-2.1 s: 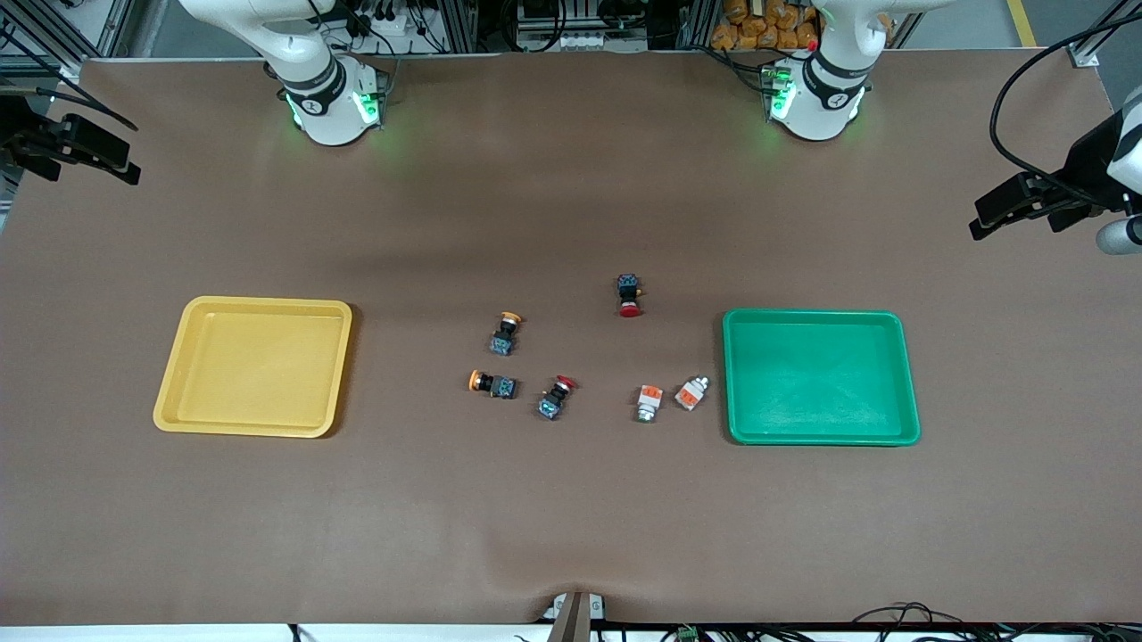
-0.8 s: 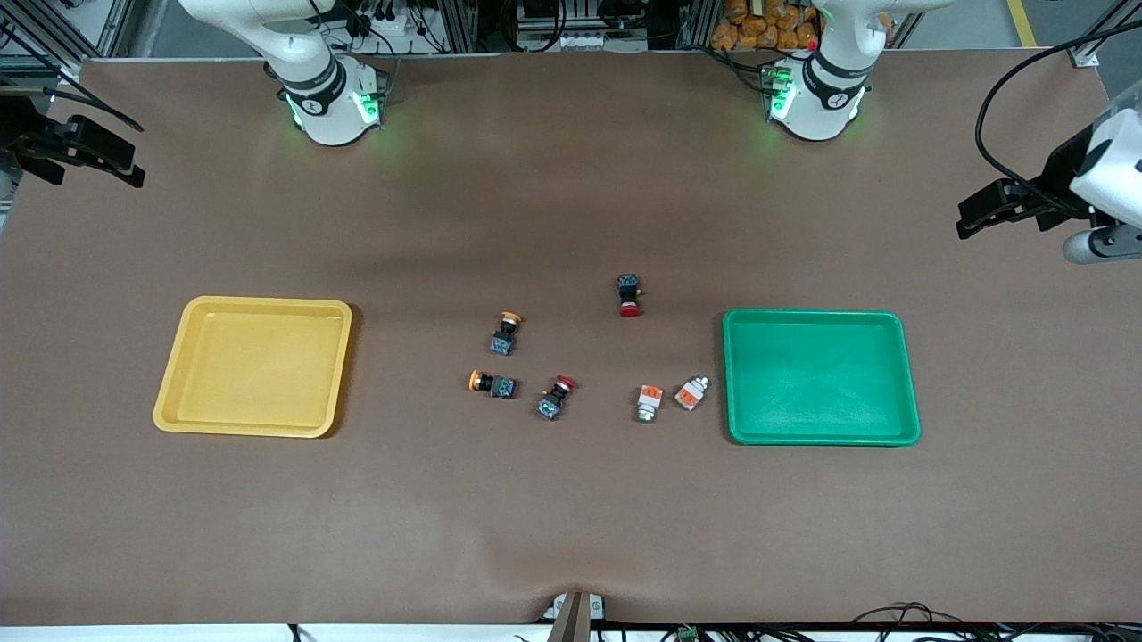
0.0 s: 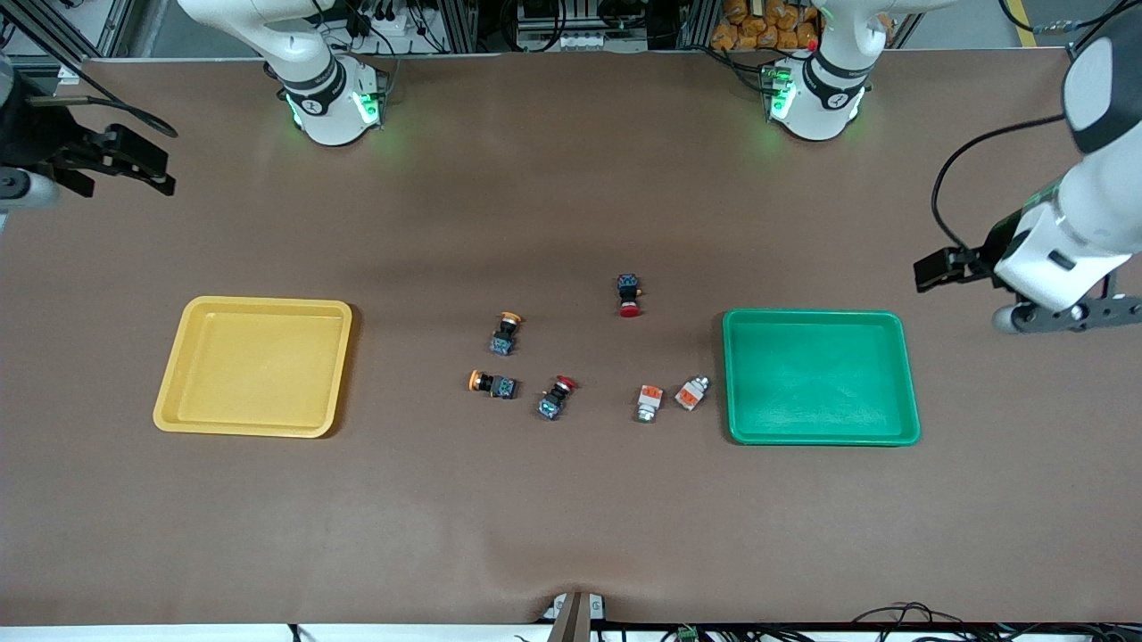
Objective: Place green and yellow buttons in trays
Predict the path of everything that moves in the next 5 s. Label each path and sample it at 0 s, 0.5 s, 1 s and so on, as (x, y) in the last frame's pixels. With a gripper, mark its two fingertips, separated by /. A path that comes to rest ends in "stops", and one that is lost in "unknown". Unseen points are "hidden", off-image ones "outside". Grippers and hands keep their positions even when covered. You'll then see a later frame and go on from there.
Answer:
robot's left gripper: (921, 287)/(989, 281) (884, 330)/(947, 326) (803, 382)/(860, 384) (730, 399)/(783, 410) (689, 396)/(735, 411) (667, 380)/(712, 396) (678, 380)/(722, 397) (682, 384)/(713, 395) (689, 390)/(708, 397) (762, 390)/(783, 394) (778, 393)/(798, 396)
robot's right gripper: (95, 190)/(169, 188) (113, 193)/(188, 190) (121, 198)/(194, 196) (191, 252)/(260, 251) (334, 287)/(394, 294) (437, 301)/(488, 316) (453, 314)/(500, 330) (472, 326)/(517, 339) (478, 334)/(522, 345) (502, 334)/(521, 340) (491, 327)/(510, 333)

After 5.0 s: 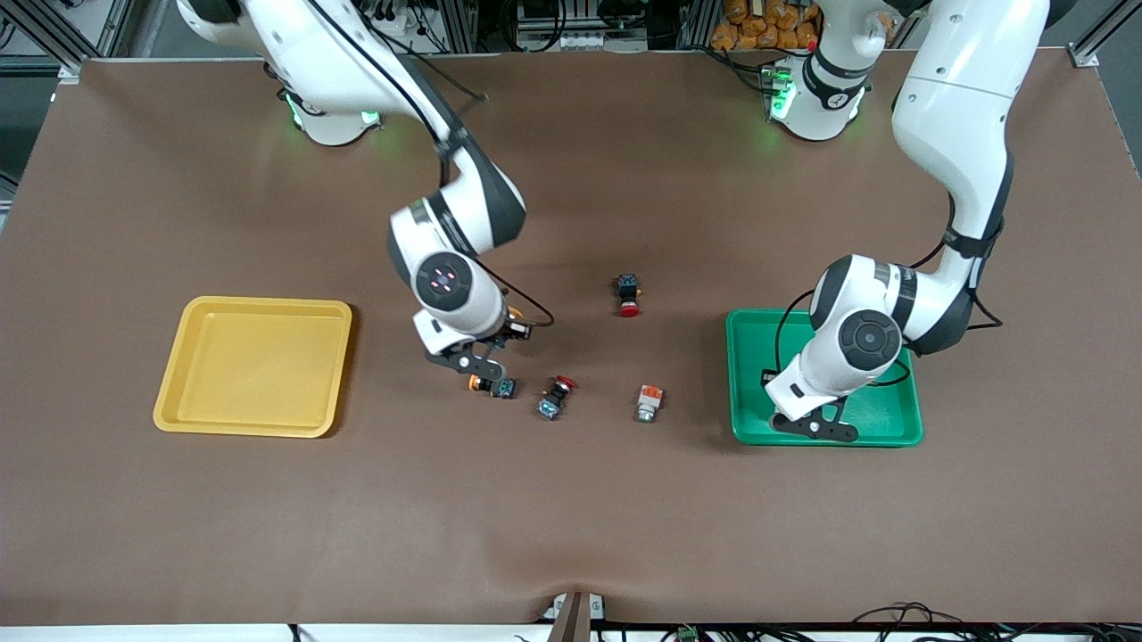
yellow-capped black button: (507, 326) (430, 305) (352, 327) (274, 349) (203, 369) hidden hidden (221, 374) stops
white and orange button: (649, 403) (649, 403) hidden hidden hidden hidden hidden hidden (809, 382) (818, 384) (828, 387)
robot's left gripper: (779, 393)/(798, 396) (762, 396)/(795, 400) (738, 400)/(789, 407) (672, 392)/(721, 402) (629, 398)/(676, 410) (631, 406)/(667, 416) (668, 419)/(683, 423) (738, 411)/(755, 412) (806, 399)/(823, 398) (843, 400)/(860, 399) (841, 407)/(857, 405)
robot's right gripper: (491, 328)/(511, 333) (422, 303)/(444, 308) (259, 317)/(283, 316) (167, 345)/(188, 341) (177, 366)/(206, 360) (187, 396)/(236, 377) (323, 407)/(364, 373) (399, 414)/(424, 366) (474, 415)/(485, 366) (491, 410)/(504, 364) (492, 409)/(504, 372)

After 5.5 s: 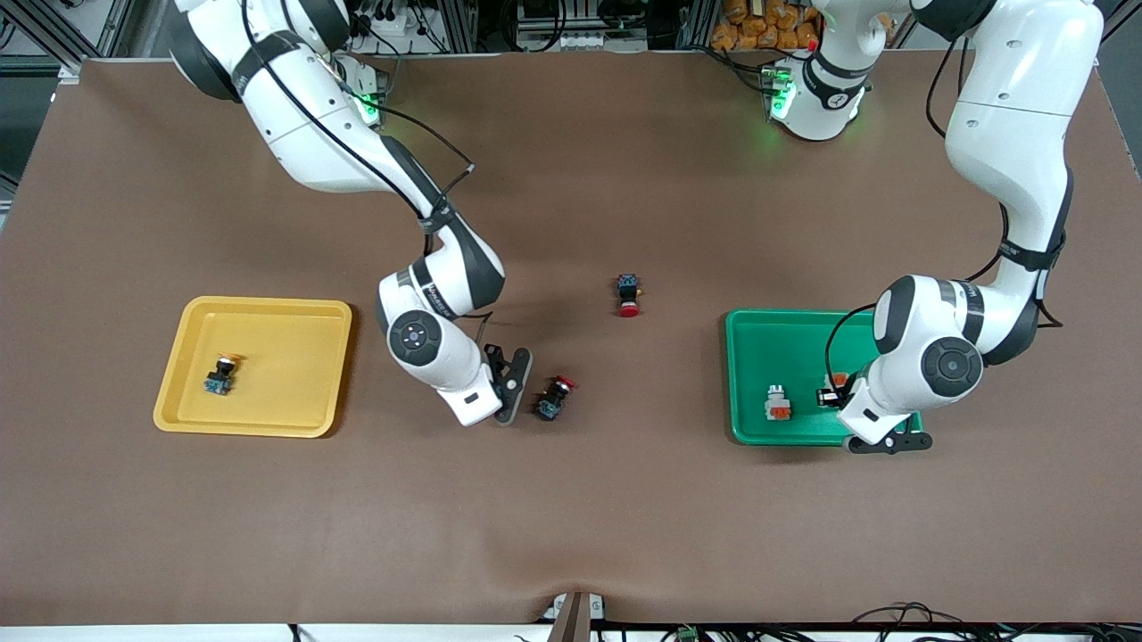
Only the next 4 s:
robot's left gripper: (829, 402)/(845, 401) (818, 404)/(857, 401) (839, 426)/(890, 421) (878, 408)/(937, 402) (901, 342)/(971, 337) (942, 252)/(1019, 248) (982, 212)/(1059, 209) (998, 192)/(1078, 191) (1000, 188)/(1080, 186)
robot's right gripper: (493, 403)/(499, 384) (387, 418)/(399, 398) (276, 405)/(284, 384) (267, 401)/(287, 353) (209, 344)/(251, 296) (103, 275)/(169, 241) (24, 222)/(93, 215) (60, 199)/(127, 204) (54, 197)/(122, 204)

